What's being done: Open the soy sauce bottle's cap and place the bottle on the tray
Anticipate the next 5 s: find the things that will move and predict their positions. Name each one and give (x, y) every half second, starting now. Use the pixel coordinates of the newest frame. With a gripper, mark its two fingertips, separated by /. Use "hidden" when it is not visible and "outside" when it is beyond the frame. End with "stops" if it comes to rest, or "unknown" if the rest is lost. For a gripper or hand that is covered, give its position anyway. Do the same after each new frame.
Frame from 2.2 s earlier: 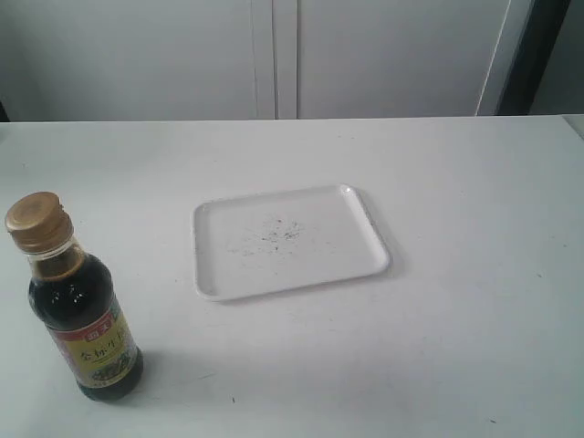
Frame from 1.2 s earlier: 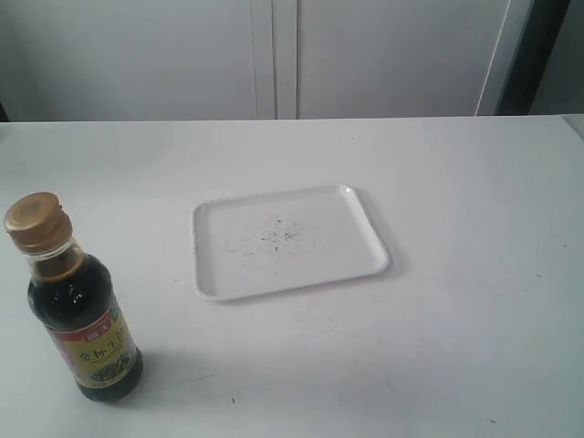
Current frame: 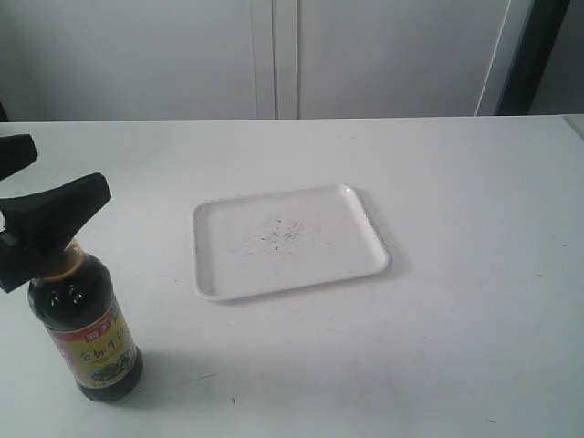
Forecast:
soy sauce bottle with flip cap: (78, 303) (78, 303) (78, 303) (78, 303) (78, 303) (83, 299) (88, 297) stops
robot's left gripper: (39, 147)/(109, 179) (50, 188)/(119, 224) (71, 214)/(134, 248) (76, 252)/(138, 289) (85, 278)/(145, 318) (104, 292)/(142, 322) (109, 292)/(146, 330) stops
robot's right gripper: outside outside outside outside outside outside outside outside outside outside (480, 28)/(480, 28)

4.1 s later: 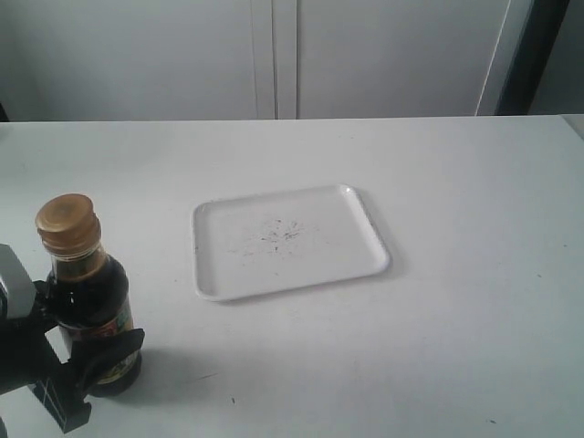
robot's right gripper: outside outside (449, 41)/(449, 41) (322, 97)/(322, 97) (220, 170)/(220, 170) (150, 196)/(150, 196) (118, 199)/(118, 199) (94, 189)/(94, 189) outside outside (83, 100)/(83, 100)

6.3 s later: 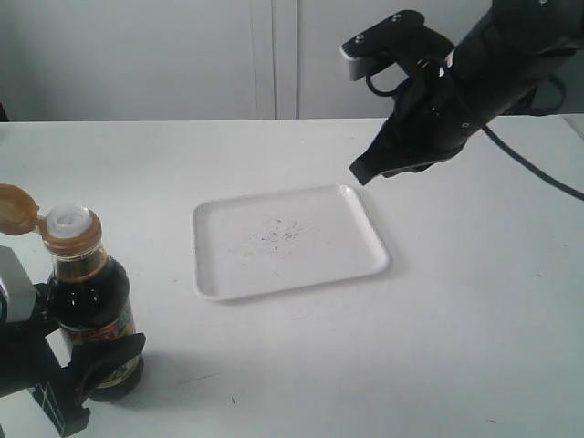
soy sauce bottle with flip cap: (90, 303) (86, 298) (71, 270) (85, 225) (147, 189) (210, 153) (255, 153) (284, 160) (276, 160) (277, 167) (278, 167)
robot's left gripper: (114, 296)/(148, 338) (109, 294)/(144, 336) (88, 266)/(130, 304) (82, 197)/(127, 218) (146, 154)/(189, 178) (226, 153)/(265, 177) (264, 160)/(300, 178) (291, 164)/(327, 184) (279, 165)/(316, 183) (279, 171)/(316, 187) (276, 158)/(328, 182)
robot's right gripper: (376, 171)/(376, 171) (422, 145)/(422, 145) (436, 178)/(436, 178) (437, 173)/(437, 173) (437, 171)/(437, 171) (463, 166)/(463, 166) (466, 185)/(467, 185) stops

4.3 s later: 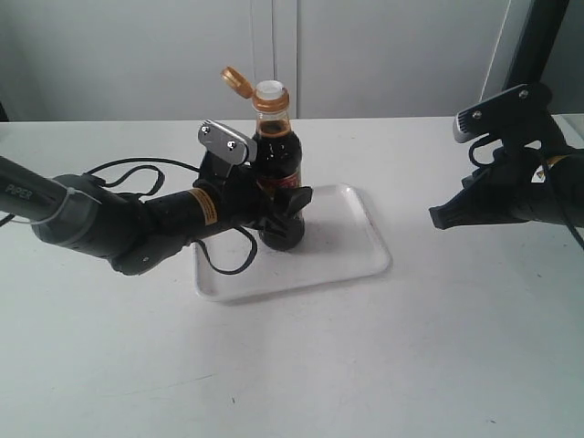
robot's left gripper: (279, 172)/(316, 187) (279, 171)/(316, 188) (275, 156)/(329, 181) (273, 133)/(329, 160) (266, 101)/(327, 130) (258, 63)/(323, 93) (247, 40)/(293, 58) (192, 23)/(196, 24) (56, 66)/(60, 67) (2, 151)/(7, 153) outside
robot's right gripper: (464, 188)/(464, 188) (464, 188)/(464, 188) (464, 188)/(464, 188) (464, 188)/(464, 188) (464, 188)/(464, 188) (464, 188)/(464, 188) (464, 188)/(464, 188) (464, 182)/(464, 182) (464, 181)/(464, 181) (467, 190)/(467, 190) (514, 235)/(514, 235)

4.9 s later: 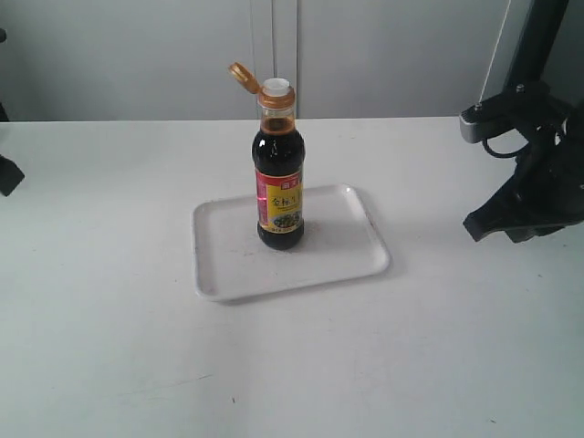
robot's right gripper: (508, 235)/(508, 235) (538, 223)/(538, 223) (549, 196)/(549, 196) outside outside outside stops

